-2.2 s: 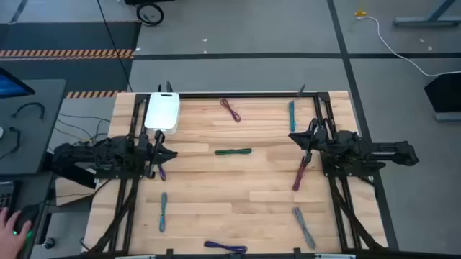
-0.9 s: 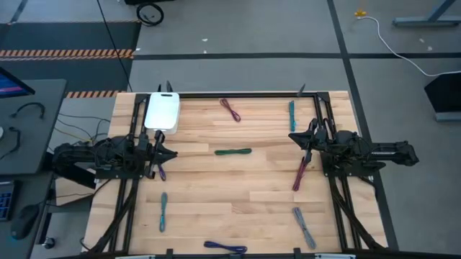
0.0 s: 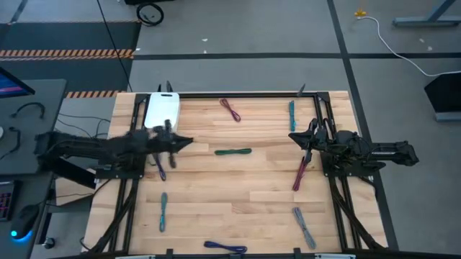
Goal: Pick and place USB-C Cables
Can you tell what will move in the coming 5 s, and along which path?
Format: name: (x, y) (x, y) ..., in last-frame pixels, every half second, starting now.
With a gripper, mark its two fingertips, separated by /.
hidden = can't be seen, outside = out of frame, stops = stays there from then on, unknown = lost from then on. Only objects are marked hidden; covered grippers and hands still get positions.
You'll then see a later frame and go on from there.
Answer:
green cable bundle: (233, 151) (236, 151) (240, 150) (208, 135) (177, 119) (158, 110) (158, 111) (159, 115) stops
robot's left gripper: (195, 139)/(195, 140) (226, 147)/(226, 155) (238, 149)/(238, 157) (233, 134)/(233, 135) (167, 108)/(168, 108) (156, 111)/(157, 111) (157, 112)/(159, 112) (150, 108)/(159, 111) (211, 116)/(217, 123) (254, 166)/(254, 176) (257, 174)/(258, 182)

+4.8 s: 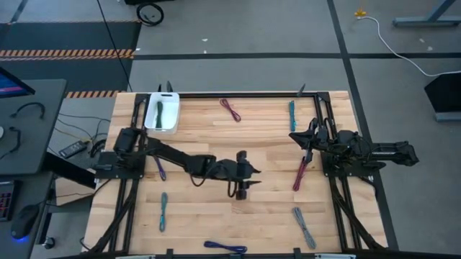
navy blue cable bundle: (225, 248) (225, 248) (225, 248) (225, 248) (222, 237) (203, 178) (177, 121) hidden (172, 114) stops
robot's left gripper: (260, 172)/(261, 181) (239, 207)/(238, 216) (204, 242)/(202, 252) (213, 239)/(211, 250) (211, 235)/(212, 240) (187, 184)/(189, 186) (163, 129)/(165, 130) (164, 119)/(166, 120) (166, 122)/(169, 123) (161, 114)/(170, 119) (193, 126)/(201, 131)

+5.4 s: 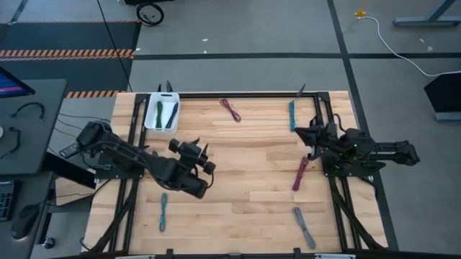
maroon cable bundle: (300, 173) (300, 173) (300, 173) (296, 173) (284, 173) (273, 173) (251, 163) (241, 160) (239, 159) (225, 155) (180, 119)
robot's left gripper: (200, 139)/(208, 143) (201, 134)/(209, 138) (202, 141)/(209, 145) (205, 146)/(213, 151) (211, 153)/(219, 157) (212, 157)/(219, 161) (229, 163)/(232, 171) (244, 156)/(247, 169) (246, 156)/(248, 163) (236, 157)/(237, 158) (188, 121)/(189, 122)
robot's right gripper: (293, 130)/(293, 129) (285, 156)/(285, 155) (304, 171)/(308, 165) (300, 171)/(308, 165) (294, 173)/(297, 169) (269, 169)/(269, 169) (248, 156)/(248, 156) (239, 156)/(239, 156) (239, 157)/(239, 157) (242, 154)/(241, 148) (242, 167)/(242, 161)

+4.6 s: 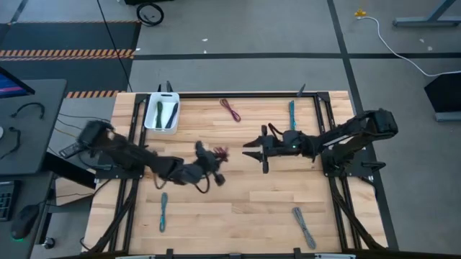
maroon cable bundle: (221, 154) (169, 111) (161, 114) (162, 115) (164, 115) hidden hidden (164, 115) stops
purple cable bundle: (159, 165) (159, 165) (159, 165) (159, 165) (159, 165) (159, 165) (159, 165) (160, 166) (163, 165) (169, 163) hidden
robot's left gripper: (228, 151)/(229, 153) (176, 116)/(177, 116) (159, 111)/(161, 111) (162, 115)/(165, 116) (151, 113)/(160, 116) (171, 132)/(178, 135) (167, 165)/(175, 166) (158, 173)/(170, 171) (161, 171)/(168, 171) (174, 169)/(176, 170) (166, 119)/(168, 119)
robot's right gripper: (243, 153)/(243, 147) (242, 170)/(241, 163) (241, 176)/(241, 170) (243, 184)/(242, 178) (250, 183)/(248, 177) (256, 171)/(255, 165) stops

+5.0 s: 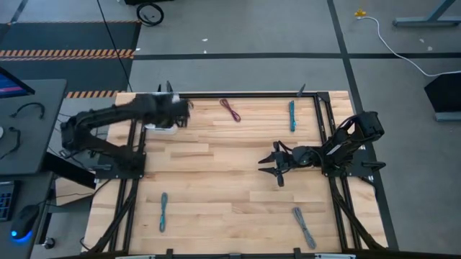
teal cable bundle: (163, 212) (163, 212) (163, 212) (163, 212) (163, 212) (163, 212) hidden hidden hidden (195, 184) hidden
robot's left gripper: (166, 119)/(168, 119) (156, 114)/(158, 114) (152, 120)/(155, 120) (148, 118)/(156, 120) (170, 103)/(178, 106) (198, 154)/(204, 158) (175, 208)/(183, 210) (157, 215)/(170, 216) (159, 213)/(164, 213) (189, 193)/(189, 193) (211, 133)/(211, 133)

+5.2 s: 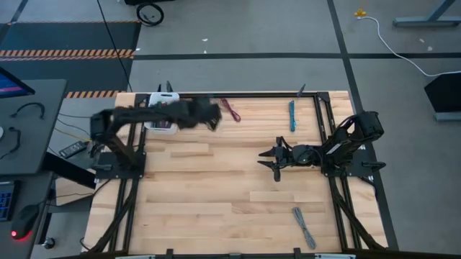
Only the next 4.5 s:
gray cable bundle: (304, 228) (304, 228) (304, 228) (304, 228) (304, 228) (304, 228) (304, 228) (303, 227) (298, 220) (290, 201)
robot's left gripper: (201, 111)/(202, 111) (169, 104)/(170, 105) (165, 117)/(167, 118) (164, 105)/(171, 107) (183, 112)/(191, 116) (203, 129)/(210, 134) (213, 134)/(221, 138) (213, 133)/(220, 136) (213, 133)/(220, 137) (215, 136)/(222, 140)
robot's right gripper: (257, 161)/(258, 155) (258, 162)/(258, 156) (258, 164)/(258, 158) (258, 164)/(258, 158) (257, 163)/(258, 157) (270, 173)/(271, 168) (307, 214)/(310, 208) (302, 219)/(307, 209) (293, 209)/(295, 202) (288, 183)/(288, 183)

